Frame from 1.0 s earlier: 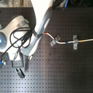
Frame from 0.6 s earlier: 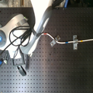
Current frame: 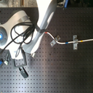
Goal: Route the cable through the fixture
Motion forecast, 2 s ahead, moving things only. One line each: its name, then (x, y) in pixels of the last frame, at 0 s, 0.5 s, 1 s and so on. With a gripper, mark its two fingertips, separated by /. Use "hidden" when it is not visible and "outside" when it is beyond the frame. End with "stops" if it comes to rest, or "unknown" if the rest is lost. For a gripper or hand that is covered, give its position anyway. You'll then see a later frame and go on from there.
robot's right gripper: (23, 42)/(23, 41) (24, 43)/(24, 42) (24, 42)/(24, 41) (24, 40)/(23, 39) (24, 38)/(24, 37)

